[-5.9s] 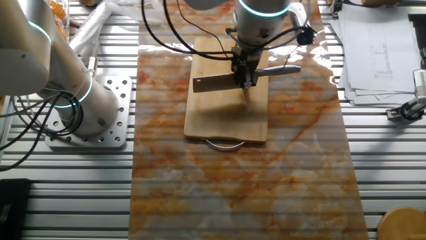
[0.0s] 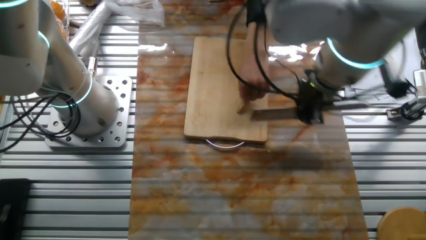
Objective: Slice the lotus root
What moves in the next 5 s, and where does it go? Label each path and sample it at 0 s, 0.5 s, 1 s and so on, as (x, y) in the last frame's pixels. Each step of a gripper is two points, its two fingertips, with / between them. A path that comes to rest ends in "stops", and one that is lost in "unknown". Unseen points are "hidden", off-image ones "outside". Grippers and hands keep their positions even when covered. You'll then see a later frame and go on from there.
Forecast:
steel cleaver knife: (306, 111) (271, 92) (240, 77) (227, 72) (228, 79) (235, 86) (239, 89) (242, 90) (243, 92) (245, 92) (248, 92)
gripper: (298, 117)/(298, 117) (265, 99)/(265, 99) (232, 83)/(232, 84) (224, 80)/(224, 81) (223, 85)/(223, 85) (232, 94)/(232, 94) (237, 95)/(237, 95) (238, 97)/(238, 98) (239, 98)/(239, 98) (241, 98)/(241, 98) (244, 97)/(244, 98)

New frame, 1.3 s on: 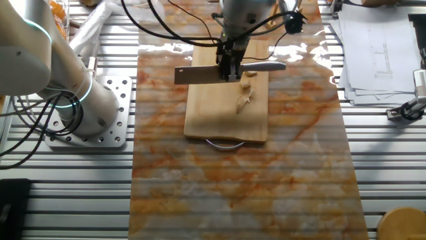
steel cleaver knife: (225, 72) (228, 76) (231, 83) (238, 89) (241, 90) (243, 91) (244, 92) stops
gripper: (222, 80)/(222, 80) (224, 82)/(224, 82) (228, 91)/(228, 92) (235, 96)/(235, 96) (238, 97)/(238, 98) (238, 98)/(238, 98) (240, 98)/(240, 98) (243, 97)/(243, 97) (243, 97)/(243, 97) (243, 99)/(243, 99) (241, 99)/(241, 100)

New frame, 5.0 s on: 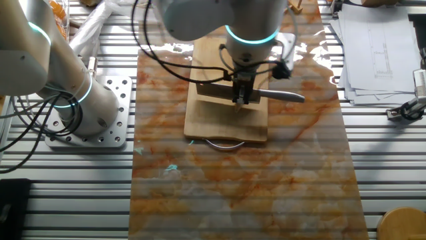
steel cleaver knife: (246, 94) (246, 93) (250, 95) (255, 97) (260, 99) (265, 101) (270, 103) (276, 105) (281, 107) (286, 109) (291, 111)
small lotus root end piece: (238, 109) (238, 109) (239, 110) (240, 111) (242, 112) (243, 113) (245, 114) (246, 115) (247, 116) (249, 117) (250, 119)
gripper: (241, 100)/(241, 100) (242, 100)/(242, 100) (242, 97)/(242, 98) (240, 100)/(240, 100) (242, 101)/(242, 102) (248, 103)/(248, 103) (257, 105)/(257, 105) (273, 109)/(273, 109) (293, 116)/(293, 116) (312, 124)/(312, 124) (326, 131)/(326, 132)

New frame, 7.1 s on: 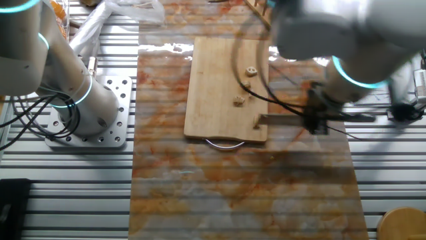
steel cleaver knife: (313, 119) (276, 101) (247, 91) (245, 93) (242, 96) (244, 99) (251, 103) (258, 107) stops
gripper: (305, 124)/(305, 124) (271, 107)/(271, 108) (235, 94)/(235, 95) (227, 93)/(227, 94) (229, 98)/(229, 99) (242, 105)/(242, 105) (251, 111)/(251, 111) (255, 113)/(255, 113) stops

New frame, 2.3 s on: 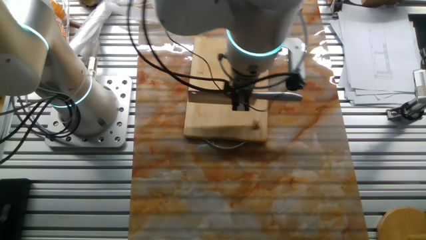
steel cleaver knife: (241, 97) (248, 101) (255, 105) (260, 107) stops
gripper: (237, 103)/(237, 103) (246, 108)/(246, 109) (253, 111)/(253, 112) (256, 113)/(256, 113) stops

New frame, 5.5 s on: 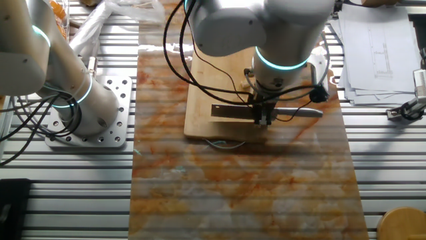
steel cleaver knife: (262, 112) (261, 112) (260, 105) (258, 97) (259, 84) (260, 72) (257, 73) (255, 74) (253, 75) stops
gripper: (258, 118)/(258, 118) (255, 121)/(255, 121) (256, 109)/(256, 110) (254, 104)/(254, 104) (254, 88)/(254, 88) (254, 79)/(255, 79) (257, 75)/(257, 76) (252, 78)/(252, 79) (249, 81)/(249, 81) (248, 84)/(248, 84) (248, 85)/(249, 85)

